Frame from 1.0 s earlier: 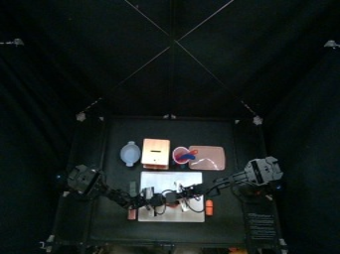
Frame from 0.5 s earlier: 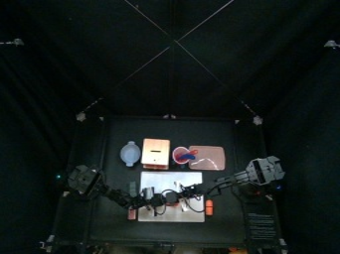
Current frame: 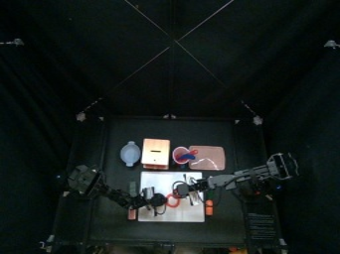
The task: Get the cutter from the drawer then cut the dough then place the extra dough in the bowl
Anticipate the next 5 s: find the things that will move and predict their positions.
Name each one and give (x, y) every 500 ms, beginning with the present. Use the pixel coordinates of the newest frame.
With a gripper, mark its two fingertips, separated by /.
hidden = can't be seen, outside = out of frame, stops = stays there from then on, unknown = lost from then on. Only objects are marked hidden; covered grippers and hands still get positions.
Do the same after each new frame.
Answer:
red dough ring: (173, 200) (173, 199) (173, 199) (173, 199) (173, 199) (172, 199) (163, 178) (145, 151) (140, 153) (134, 154) (131, 154)
red round cutter: (182, 194) (194, 183) stops
left gripper: (166, 201)/(166, 200) (168, 203)/(167, 196) (169, 204)/(168, 193) (168, 205)/(167, 193) (167, 201)/(167, 197) (167, 200)/(167, 198) (160, 179)/(159, 177) (143, 153)/(141, 150) (139, 154)/(136, 150) (135, 155)/(131, 149) (133, 155)/(128, 149)
right gripper: (182, 191)/(183, 195) (194, 180)/(194, 184) stops

